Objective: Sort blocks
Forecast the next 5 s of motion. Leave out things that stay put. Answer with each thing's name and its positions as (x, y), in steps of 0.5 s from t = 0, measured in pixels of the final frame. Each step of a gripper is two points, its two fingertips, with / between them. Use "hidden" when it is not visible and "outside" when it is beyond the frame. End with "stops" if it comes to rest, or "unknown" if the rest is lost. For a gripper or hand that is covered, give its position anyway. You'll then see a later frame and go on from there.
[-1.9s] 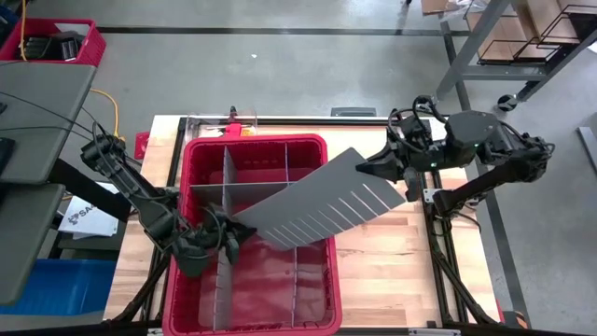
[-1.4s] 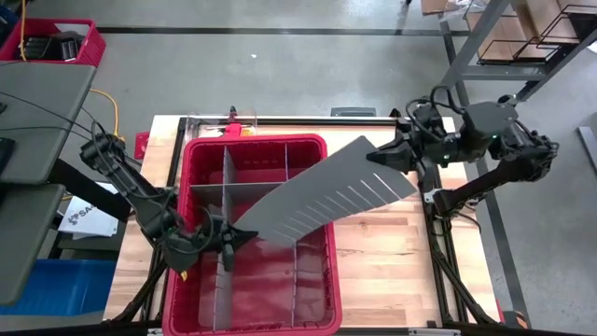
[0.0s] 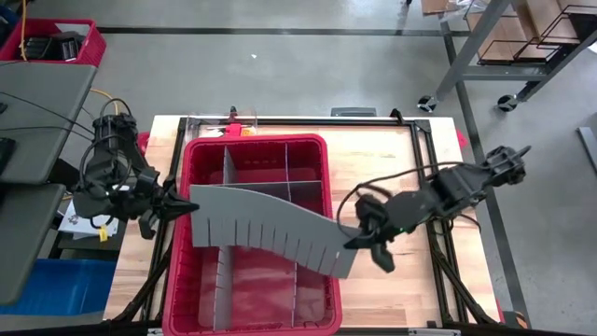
grey slotted divider: (273, 228) (265, 225) (254, 226) (249, 225) (248, 226) (248, 229) (245, 228) (245, 227) (245, 228) stops
robot's left gripper: (204, 207)/(204, 207) (197, 218)/(197, 218) (188, 228)/(188, 228) (184, 231)/(184, 231) (183, 229)/(183, 229) (183, 227)/(183, 227) (184, 232)/(184, 232) stops
robot's right gripper: (338, 241)/(338, 241) (332, 226)/(332, 226) (323, 218)/(323, 218) (306, 220)/(306, 220) (305, 225)/(305, 225) (309, 230)/(309, 230) (307, 226)/(307, 226) (308, 225)/(308, 225) (305, 226)/(305, 226) (310, 228)/(310, 228) (314, 225)/(314, 225)

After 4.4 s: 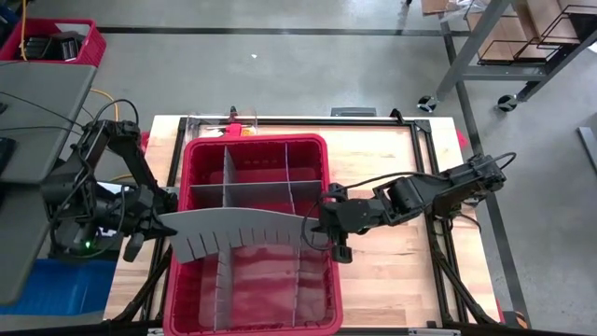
robot's left gripper: (182, 231)/(182, 231) (184, 233)/(184, 233) (185, 233)/(185, 233) (186, 238)/(186, 238) (185, 238)/(185, 238) (185, 236)/(185, 236) (185, 235)/(185, 236) (187, 234)/(187, 234) (189, 241)/(189, 241) (190, 235)/(190, 235) (194, 230)/(194, 230)

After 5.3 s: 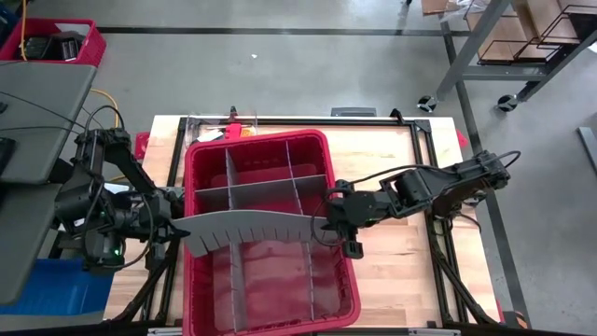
red bin with compartments: (264, 232) (263, 233) (268, 234) (268, 234) (264, 233) (262, 231) (260, 231) (256, 231) (252, 231) (248, 233) (245, 235)
robot's left gripper: (194, 231)/(194, 231) (186, 240)/(186, 240) (189, 241)/(189, 241) (194, 244)/(194, 245) (193, 243)/(193, 244) (194, 253)/(194, 254) (194, 256)/(194, 256) (191, 253)/(192, 255) stops
robot's right gripper: (320, 227)/(320, 227) (320, 236)/(320, 236) (325, 243)/(325, 243) (325, 241)/(325, 241) (320, 233)/(320, 233) (318, 232)/(318, 232) (317, 239)/(317, 239) (312, 239)/(312, 239) (299, 222)/(299, 222) (290, 219)/(290, 219) (279, 220)/(279, 220)

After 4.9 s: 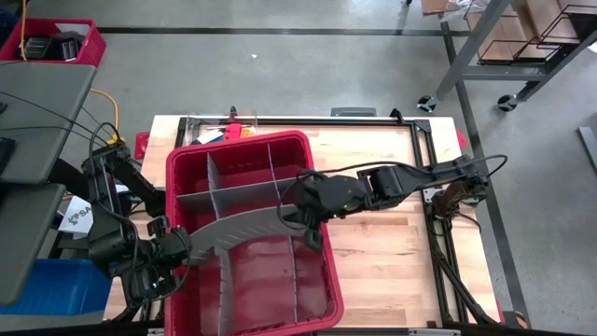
grey slotted divider: (244, 228) (243, 231) (243, 228) (243, 227) (243, 231) (247, 235) (245, 239) (243, 241) (243, 238) stops
robot's left gripper: (189, 254)/(189, 255) (185, 254)/(186, 256) (186, 255)/(186, 256) (186, 255)/(186, 256) (187, 255)/(187, 256) (187, 255)/(187, 256) (182, 256)/(182, 257) (181, 244)/(181, 245) (183, 246)/(183, 247) (183, 250)/(183, 250) (186, 246)/(186, 247)
robot's right gripper: (280, 219)/(280, 219) (278, 230)/(278, 230) (278, 220)/(278, 220) (279, 227)/(279, 227) (286, 228)/(286, 228) (293, 233)/(293, 233) (298, 239)/(298, 239) (300, 243)/(300, 243) stops

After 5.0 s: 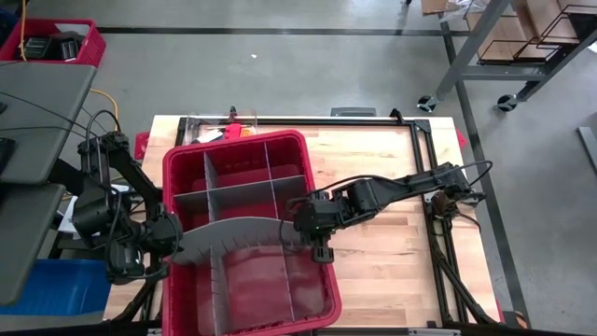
grey slotted divider: (242, 235) (244, 242) (246, 248) (247, 249) stops
robot's left gripper: (186, 246)/(186, 247) (183, 253)/(183, 254) (181, 255)/(181, 256) (187, 259)/(187, 260) (187, 261)/(187, 262) (189, 259)/(190, 260) (192, 261)/(193, 262) (191, 263)/(192, 265) (188, 258)/(189, 270) (194, 243)/(194, 256) (208, 217)/(210, 229)
robot's right gripper: (303, 240)/(303, 240) (305, 246)/(305, 246) (309, 255)/(309, 255) (308, 250)/(308, 250) (300, 241)/(300, 241) (303, 240)/(303, 240) (305, 240)/(305, 240) (303, 241)/(303, 241) (310, 250)/(309, 241) (312, 238)/(311, 229) (318, 223)/(318, 213)

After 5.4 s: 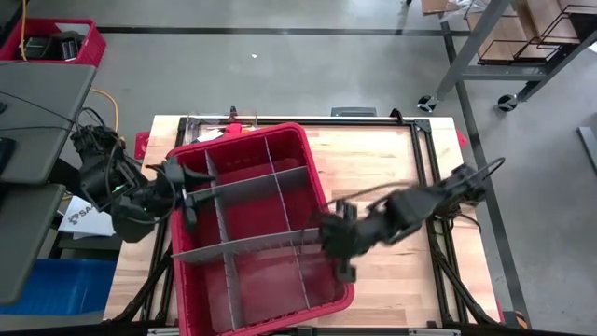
robot's left gripper: (219, 178)/(223, 190) (220, 167)/(226, 178) (234, 205)/(238, 218) (232, 229)/(234, 243) (219, 236)/(219, 250) (212, 236)/(211, 249) (194, 237)/(193, 249) (184, 243)/(182, 256) (186, 247)/(184, 261) stops
robot's right gripper: (324, 247)/(324, 245) (307, 255)/(307, 255) (310, 259)/(310, 259) (324, 261)/(324, 261) (312, 260)/(312, 260) (323, 242)/(323, 242) (319, 238)/(321, 220) (317, 243)/(318, 225) (316, 240)/(317, 222) (316, 244)/(316, 236) (311, 242)/(311, 242)

